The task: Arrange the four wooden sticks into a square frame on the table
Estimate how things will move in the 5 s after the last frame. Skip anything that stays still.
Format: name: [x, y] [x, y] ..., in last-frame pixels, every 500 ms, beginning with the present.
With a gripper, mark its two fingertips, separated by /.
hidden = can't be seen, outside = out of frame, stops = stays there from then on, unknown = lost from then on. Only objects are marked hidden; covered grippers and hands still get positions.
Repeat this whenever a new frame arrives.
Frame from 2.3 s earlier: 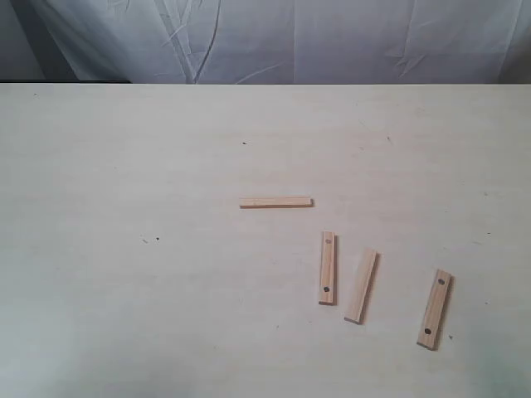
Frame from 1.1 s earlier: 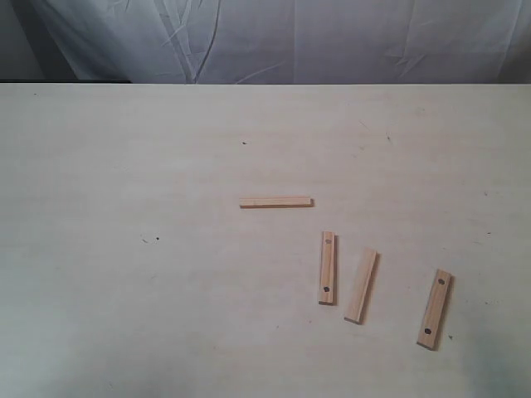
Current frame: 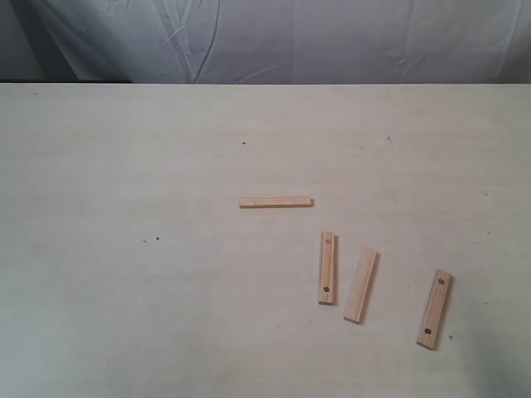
plain wooden stick: [361, 286] [361, 286] [361, 286] [361, 286] [361, 286] [361, 286] [361, 286] [361, 285] [318, 228] [264, 212] [246, 221]
robot's left gripper: outside outside [20, 229]/[20, 229] [185, 233]/[185, 234] [340, 268]/[340, 268] [369, 280]/[369, 280] [354, 261]/[381, 274] [349, 282]/[375, 296] [356, 238]/[374, 245] [244, 218]/[261, 221] [239, 222]/[255, 224]

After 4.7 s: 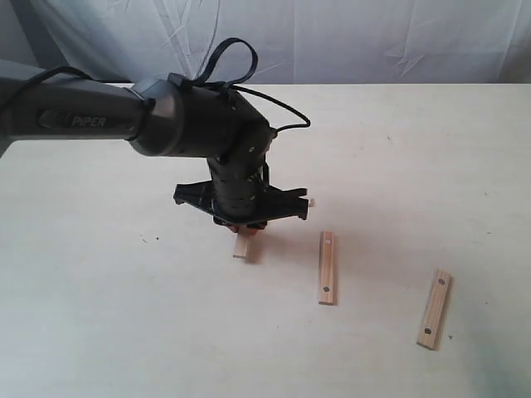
robot's left gripper: [237, 228]/[253, 230] [237, 219]/[252, 221] [231, 215]/[252, 219] [201, 143]/[202, 143] [116, 98]/[116, 98] [11, 124]/[12, 124] outside outside outside stops
robot's right gripper: outside outside outside outside outside outside outside outside [432, 281]/[432, 281] [410, 283]/[451, 301] [412, 306]/[453, 324]

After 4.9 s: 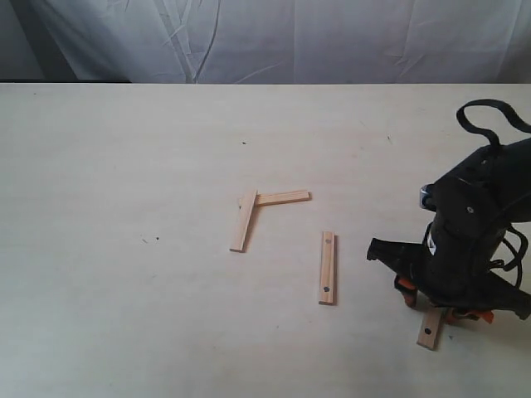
wooden stick with two dots: [435, 309] [429, 303] [345, 234] [294, 200] [294, 213] [301, 212] [292, 220] [292, 227] stops
wooden stick with two dots: [327, 268] [327, 268] [327, 268] [327, 268] [327, 268] [327, 268] [327, 268] [327, 268] [324, 263] [312, 240] [275, 228]
robot's right gripper: [412, 306]/[453, 324] [420, 304]/[440, 312] [326, 163]/[344, 167] [286, 204]/[302, 206] [288, 212]/[304, 214] [295, 212]/[311, 214] [286, 220]/[302, 223] [276, 205]/[307, 211] [301, 258]/[335, 260] [315, 274]/[333, 276] [254, 210]/[267, 203]

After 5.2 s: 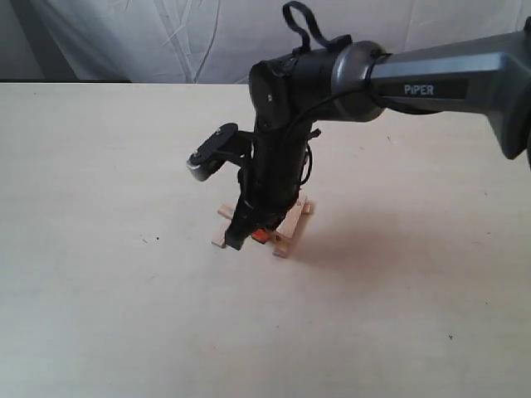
plain wooden stick: [279, 204] [279, 204] [287, 208] stops
plain wooden stick: [236, 219] [236, 214] [247, 214] stops
wooden stick with two dots: [253, 226] [252, 232] [254, 235] stops
robot's right gripper: [256, 238]/[265, 227] [259, 243]/[266, 229] [260, 244]/[268, 231] [252, 221]/[267, 209] [297, 207]/[298, 207] [404, 205]/[404, 205] [444, 175]/[444, 175] [477, 146]/[477, 146] outside outside outside

